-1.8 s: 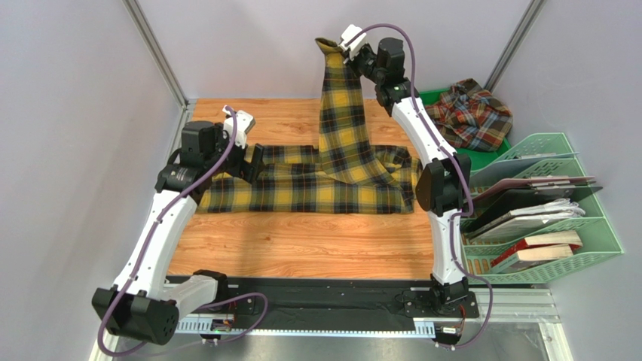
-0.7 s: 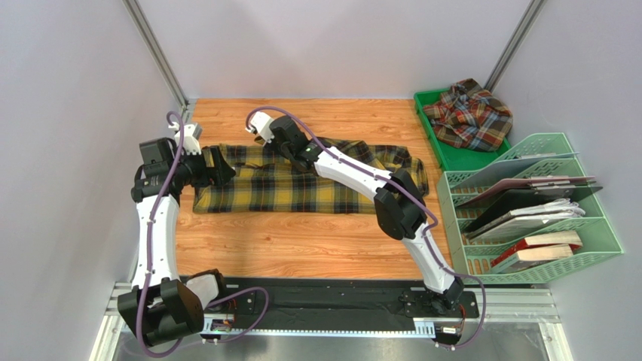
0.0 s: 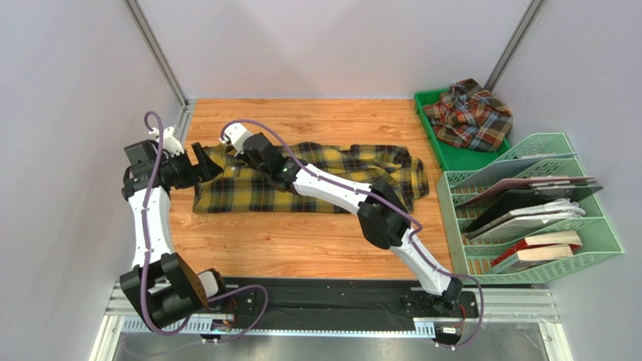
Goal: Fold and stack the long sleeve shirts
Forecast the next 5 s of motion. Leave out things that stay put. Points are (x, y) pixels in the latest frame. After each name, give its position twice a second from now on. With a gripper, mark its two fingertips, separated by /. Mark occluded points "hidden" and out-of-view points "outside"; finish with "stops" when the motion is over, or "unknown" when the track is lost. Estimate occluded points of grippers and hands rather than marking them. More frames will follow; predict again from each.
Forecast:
robot's left gripper: (200, 176)/(221, 169) (197, 178)/(217, 171) (188, 182)/(209, 175) (185, 183)/(207, 176) (185, 169)/(207, 171) (210, 171)/(226, 178) (206, 174)/(219, 182) (216, 177)/(219, 179) (213, 171)/(213, 171) (198, 152)/(217, 160) (239, 164)/(249, 175)
robot's right gripper: (254, 148)/(255, 148) (240, 145)/(240, 145) (236, 154)/(237, 154) (225, 173)/(240, 157) (268, 183)/(284, 160) (342, 183)/(358, 174) (352, 189)/(369, 181) (359, 190)/(376, 183) (363, 191)/(380, 184) (363, 168)/(377, 159) (372, 148)/(389, 136)

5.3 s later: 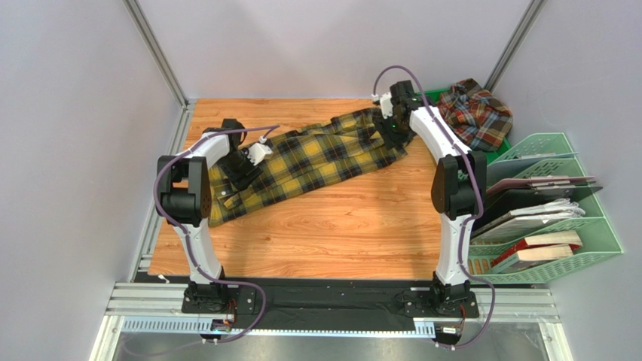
yellow plaid shirt: (302, 164) (299, 166) (299, 166) (303, 166) (307, 180) (306, 188) (308, 187) (309, 186) (309, 186) (309, 186) (314, 188)
robot's left gripper: (235, 181)/(244, 192) (223, 178)/(232, 190) (223, 179)/(232, 191) (226, 182)/(234, 192) (251, 219)/(256, 228) (251, 187)/(264, 200) (239, 188)/(253, 199) (241, 184)/(255, 195) (239, 183)/(252, 194) (240, 187)/(252, 197) (255, 218)/(258, 224)
robot's right gripper: (390, 149)/(404, 142) (402, 159)/(412, 154) (392, 164)/(399, 160) (405, 152)/(405, 152) (403, 145)/(414, 138) (358, 155)/(365, 150) (368, 155)/(375, 151) (391, 141)/(403, 138) (390, 134)/(391, 134) (388, 133)/(391, 133) (382, 128)/(391, 124)

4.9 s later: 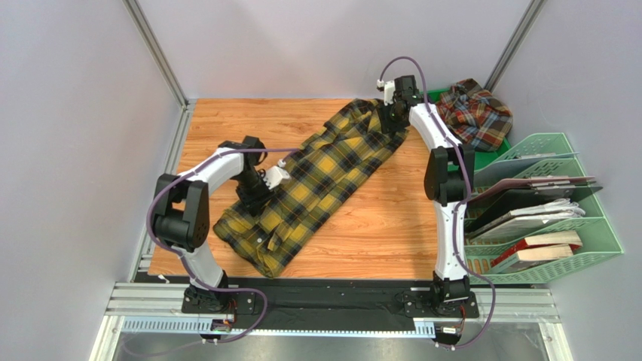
yellow plaid shirt: (309, 186) (330, 196) (332, 197) (328, 209) (325, 213) (321, 212) (315, 210) (310, 207) (311, 205) stops
robot's left gripper: (250, 207)/(256, 216) (287, 241)/(288, 245) (288, 204)/(295, 217) (260, 201)/(273, 212) (238, 177)/(261, 190) (235, 176)/(258, 181) (249, 187)/(265, 197) (269, 192)/(272, 207) (285, 186)/(287, 193) (293, 179)/(295, 184) (285, 174)/(289, 186)
robot's right gripper: (383, 132)/(392, 129) (377, 145)/(385, 142) (363, 165)/(370, 160) (359, 173)/(366, 164) (352, 160)/(365, 153) (327, 167)/(335, 156) (339, 151)/(349, 133) (331, 189)/(339, 175) (350, 174)/(360, 162) (357, 158)/(367, 148) (351, 181)/(359, 169)

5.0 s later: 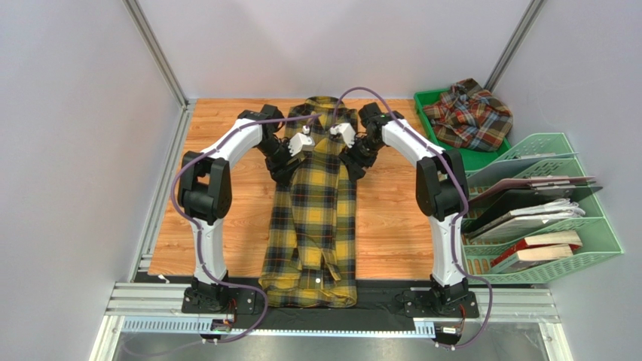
yellow plaid shirt: (315, 204) (317, 200) (326, 195) (328, 194) (328, 194) (325, 194) (324, 199) (324, 200) (324, 200) (324, 195) (323, 187)
robot's left gripper: (285, 174)/(289, 186) (287, 186)/(288, 198) (292, 178)/(292, 191) (292, 174)/(292, 206) (295, 271)/(280, 296) (295, 263)/(285, 283) (294, 276)/(293, 276) (294, 275)/(293, 277) (292, 276)/(292, 276) (292, 276)/(292, 276) (292, 264)/(292, 264)
robot's right gripper: (351, 181)/(358, 169) (343, 189)/(349, 175) (350, 179)/(358, 165) (363, 176)/(370, 145) (387, 282)/(373, 255) (375, 280)/(367, 266) (372, 280)/(362, 261) (375, 288)/(365, 271) (368, 285)/(368, 285) (368, 275)/(368, 275) (368, 256)/(368, 256)

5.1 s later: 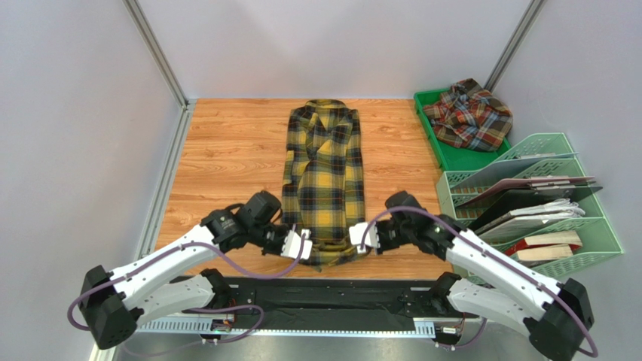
yellow plaid shirt: (323, 185) (324, 169) (324, 161) (324, 160) (324, 163) stops
robot's left gripper: (294, 248)/(294, 248) (302, 171)/(302, 171) (300, 155)/(301, 166) (284, 160)/(291, 170) (313, 204)/(320, 201) (300, 209)/(308, 204) (306, 175)/(312, 172) (300, 183)/(308, 180) (308, 225)/(315, 219) (292, 227)/(299, 221) (301, 214)/(307, 210)
robot's right gripper: (368, 240)/(368, 240) (358, 167)/(358, 167) (361, 167)/(362, 155) (365, 158)/(373, 146) (330, 198)/(337, 200) (331, 201)/(340, 206) (337, 176)/(342, 178) (345, 179)/(351, 182) (328, 219)/(334, 223) (342, 216)/(347, 221) (344, 222)/(349, 226)

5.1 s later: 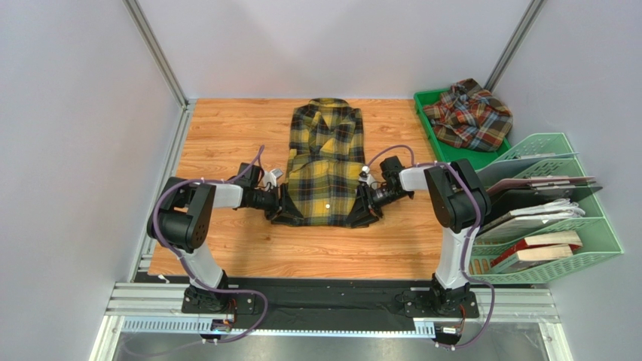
yellow plaid shirt: (326, 165) (326, 165) (326, 165) (326, 164) (327, 162) (325, 169) (321, 186) (318, 187) (318, 194) (319, 227) (322, 224)
robot's left gripper: (297, 222)/(303, 217) (300, 202)/(307, 213) (288, 218)/(287, 233) (295, 220)/(290, 233) (294, 219)/(294, 219) (294, 214)/(294, 214) (286, 229)/(286, 229) (289, 173)/(289, 173) (287, 180)/(287, 180) (284, 219)/(284, 219) (286, 203)/(286, 203)
robot's right gripper: (346, 222)/(350, 226) (339, 186)/(344, 186) (363, 231)/(365, 215) (359, 234)/(358, 223) (359, 222)/(359, 222) (363, 215)/(363, 215) (366, 222)/(366, 222) (349, 166)/(349, 166) (347, 178)/(347, 178) (354, 217)/(354, 217) (355, 196)/(355, 196)

